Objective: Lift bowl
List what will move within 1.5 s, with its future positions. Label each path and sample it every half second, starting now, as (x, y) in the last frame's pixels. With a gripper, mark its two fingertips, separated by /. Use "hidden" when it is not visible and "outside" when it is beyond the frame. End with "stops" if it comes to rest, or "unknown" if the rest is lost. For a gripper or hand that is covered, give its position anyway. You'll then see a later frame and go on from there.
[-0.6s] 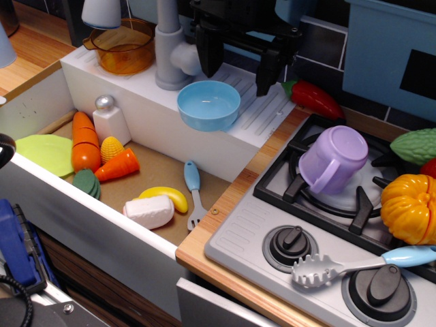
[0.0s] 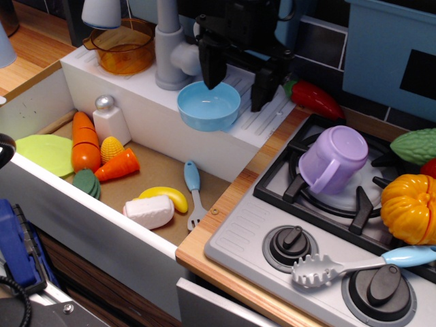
black robot gripper: (211, 89)/(256, 111) (206, 96)/(245, 119) (206, 113)/(235, 131) (211, 125)/(224, 136)

